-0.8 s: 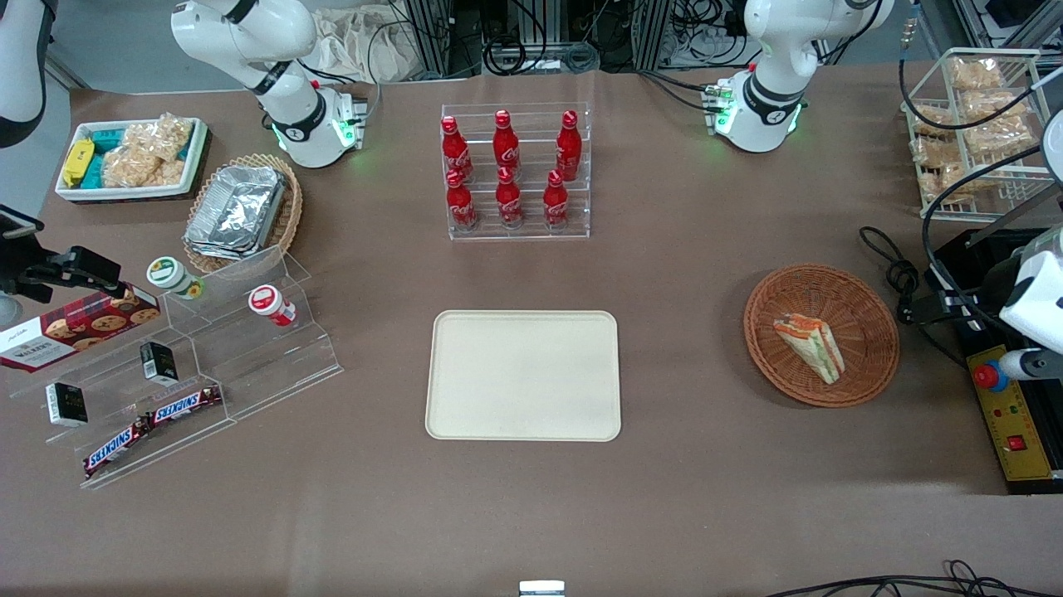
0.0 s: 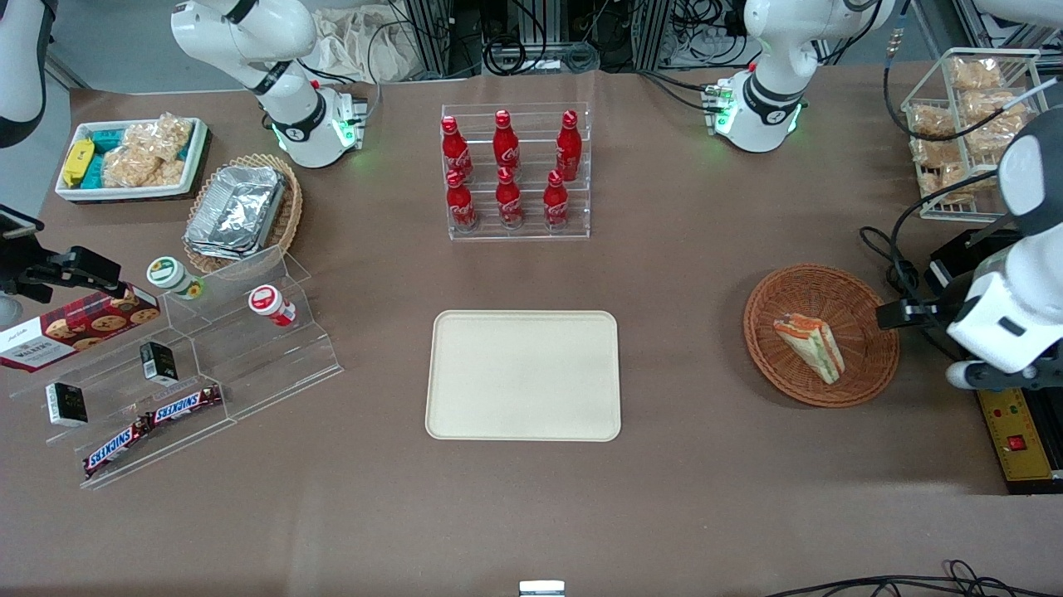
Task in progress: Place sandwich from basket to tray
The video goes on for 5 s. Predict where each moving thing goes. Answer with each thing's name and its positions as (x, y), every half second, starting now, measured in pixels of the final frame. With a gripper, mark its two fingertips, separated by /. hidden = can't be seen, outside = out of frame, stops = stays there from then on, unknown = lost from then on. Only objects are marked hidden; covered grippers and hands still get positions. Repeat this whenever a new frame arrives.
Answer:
wrapped triangular sandwich: (811, 345) (811, 345) (811, 345) (811, 345) (812, 341) (850, 327) (885, 315) hidden hidden hidden (591, 385)
gripper: (884, 333)/(951, 329) (859, 335)/(919, 330) (829, 362)/(877, 348) (814, 362)/(852, 341) (806, 358)/(830, 342) (847, 338)/(861, 330) (895, 318)/(906, 315) (701, 352)/(712, 352) (612, 377)/(621, 378) (590, 386)/(598, 387) (585, 375)/(617, 376)

